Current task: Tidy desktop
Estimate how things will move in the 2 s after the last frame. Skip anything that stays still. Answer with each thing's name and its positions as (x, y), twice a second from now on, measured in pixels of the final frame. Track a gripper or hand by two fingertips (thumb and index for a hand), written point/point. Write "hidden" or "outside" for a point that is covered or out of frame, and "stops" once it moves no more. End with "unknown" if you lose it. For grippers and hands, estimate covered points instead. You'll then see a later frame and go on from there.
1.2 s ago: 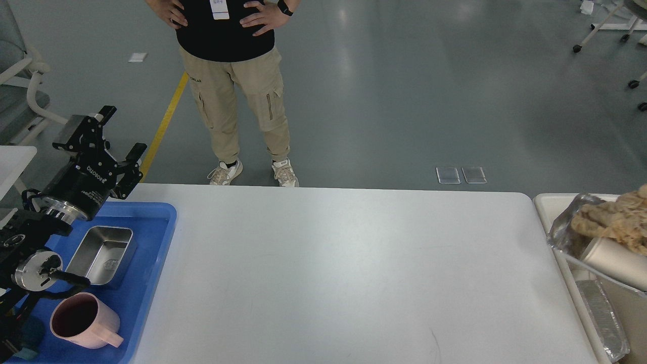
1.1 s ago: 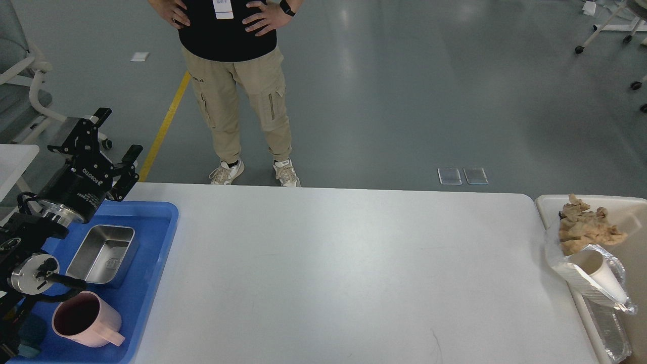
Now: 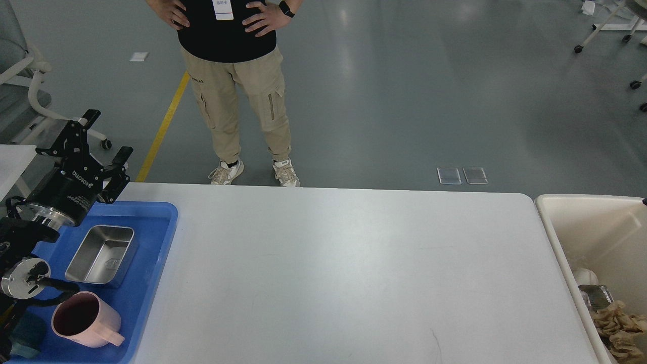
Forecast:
hand on the left: (173, 2)/(186, 9) (172, 2)/(185, 8) (170, 4)/(186, 12) (200, 11)/(223, 20) (263, 20)/(293, 28)
hand on the right: (268, 4)/(246, 5) (268, 4)/(246, 5) (267, 2)/(246, 3) (296, 3)/(280, 7) (354, 6)/(347, 17)
robot's right gripper: (646, 198)/outside (577, 141)/(576, 174) (508, 132)/(505, 166) (496, 114)/(477, 149) unknown

